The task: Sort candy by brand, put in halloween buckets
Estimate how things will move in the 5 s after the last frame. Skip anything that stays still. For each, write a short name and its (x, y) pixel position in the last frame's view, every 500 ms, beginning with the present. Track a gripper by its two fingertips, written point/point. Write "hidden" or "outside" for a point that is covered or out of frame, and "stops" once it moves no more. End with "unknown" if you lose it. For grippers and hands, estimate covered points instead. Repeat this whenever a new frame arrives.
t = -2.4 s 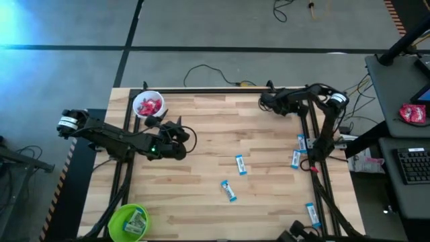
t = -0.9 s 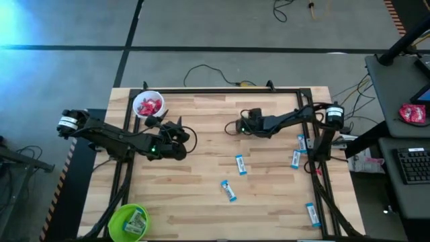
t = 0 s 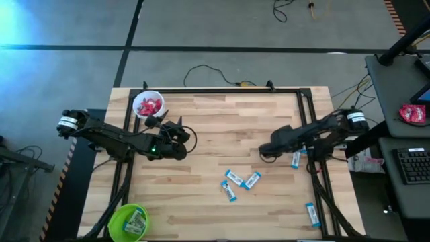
blue and white candy bar: (302, 143) (302, 143) (302, 143) (302, 143) (302, 143) (299, 147) (295, 150) (289, 154) (277, 165) (274, 167) (261, 166)
blue and white candy bar: (296, 159) (296, 159) (296, 159) (296, 159) (296, 159) (294, 160) (291, 161) (284, 166) (273, 175) (271, 177) (257, 183)
robot's right gripper: (295, 145)/(295, 144) (300, 139)/(300, 139) (301, 142)/(301, 142) (286, 149)/(287, 149) (297, 142)/(297, 142) (300, 142)/(300, 142) (292, 144)/(292, 144) (292, 144)/(292, 144) (272, 162)/(272, 162) (276, 171)/(281, 166) (254, 169)/(259, 164)

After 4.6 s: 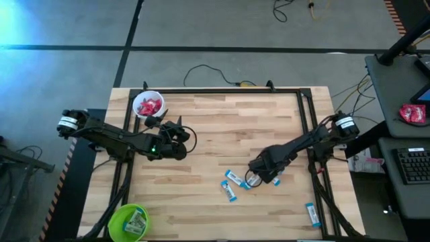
blue and white candy bar: (234, 178) (234, 179) (234, 179) (234, 179) (234, 179) (234, 179) (234, 179) (234, 179) (225, 179) stops
blue and white candy bar: (273, 167) (257, 165) (252, 163) (243, 163) (233, 165) stops
blue and white candy bar: (271, 177) (254, 184) (254, 184) (254, 184) (254, 184) (254, 184) (254, 184) (254, 184) (240, 182) stops
blue and white candy bar: (313, 214) (313, 214) (313, 214) (313, 214) (313, 214) (313, 214) (313, 214) (294, 212) (245, 179) stops
blue and white candy bar: (252, 180) (246, 186) (246, 186) (246, 186) (246, 186) (246, 186) (246, 186) (246, 186) (234, 188) stops
robot's left gripper: (169, 109)/(180, 115) (169, 109)/(180, 115) (209, 137)/(212, 150) (228, 156)/(227, 169) (231, 157)/(230, 170) (232, 156)/(231, 169) (232, 156)/(231, 169) (231, 153)/(230, 165) (229, 155)/(228, 168) (219, 164)/(216, 176) (234, 160)/(231, 168)
robot's right gripper: (275, 171)/(280, 166) (249, 166)/(254, 161) (250, 164)/(254, 159) (245, 166)/(248, 162) (253, 184)/(256, 180) (302, 216)/(302, 216) (315, 218)/(315, 218) (295, 211)/(295, 211) (247, 179)/(247, 179) (238, 170)/(238, 170) (242, 168)/(242, 168)

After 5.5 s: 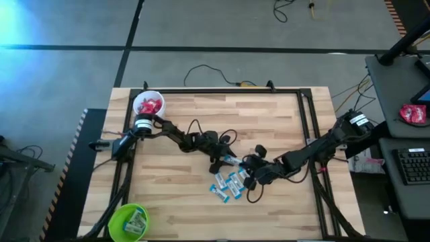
blue and white candy bar: (232, 161) (225, 164) (209, 178) (141, 204) hidden hidden (136, 217) stops
robot's left gripper: (234, 160)/(231, 167) (231, 158)/(230, 161) (210, 174)/(209, 178) (143, 201)/(143, 206) (122, 210)/(123, 217) (131, 214)/(131, 228) (203, 189)/(199, 202) (219, 176)/(214, 186) (220, 173)/(212, 182) (224, 175)/(216, 182) (224, 179)/(220, 183)

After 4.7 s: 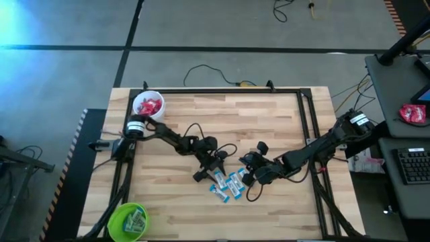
blue and white candy bar: (220, 180) (215, 182) (207, 184) (168, 203) (138, 218) hidden (129, 222) stops
blue and white candy bar: (219, 194) (218, 194) (217, 196) (217, 196) (217, 196) (217, 196) (217, 196) (217, 196) (217, 194) (218, 192) (208, 194)
blue and white candy bar: (236, 182) (240, 180) (245, 178) stops
robot's left gripper: (225, 177)/(218, 184) (223, 179)/(221, 181) (210, 183)/(208, 186) (164, 195)/(163, 200) (126, 219)/(127, 224) (116, 215)/(117, 226) (184, 189)/(185, 204) (210, 188)/(211, 201) (215, 188)/(216, 200) (220, 188)/(222, 196) (216, 188)/(217, 192)

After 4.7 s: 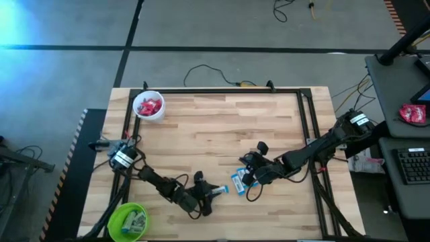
blue and white candy bar: (217, 191) (202, 197) (146, 214) (137, 219) (137, 223) (134, 227) stops
robot's left gripper: (218, 188)/(219, 192) (210, 191)/(210, 196) (152, 221)/(151, 225) (129, 217)/(131, 221) (135, 220)/(137, 227) (166, 204)/(166, 210) (189, 205)/(189, 205) (193, 206)/(193, 206) (213, 198)/(213, 201) (231, 187)/(230, 197) (240, 179)/(237, 188)

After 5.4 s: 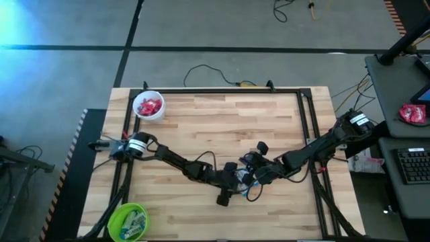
blue and white candy bar: (241, 186) (219, 186) (209, 186) (209, 188) (208, 189) (208, 190) (208, 190) (208, 190) (188, 196) (156, 207) (130, 216)
robot's left gripper: (241, 185)/(239, 194) (215, 182)/(216, 191) (208, 177)/(207, 191) (214, 182)/(212, 193) (213, 188)/(211, 196) (213, 188)/(212, 193) (213, 189)/(211, 197) (211, 190)/(210, 195) (206, 191)/(204, 195) (176, 188)/(174, 193) (113, 221)/(114, 225)

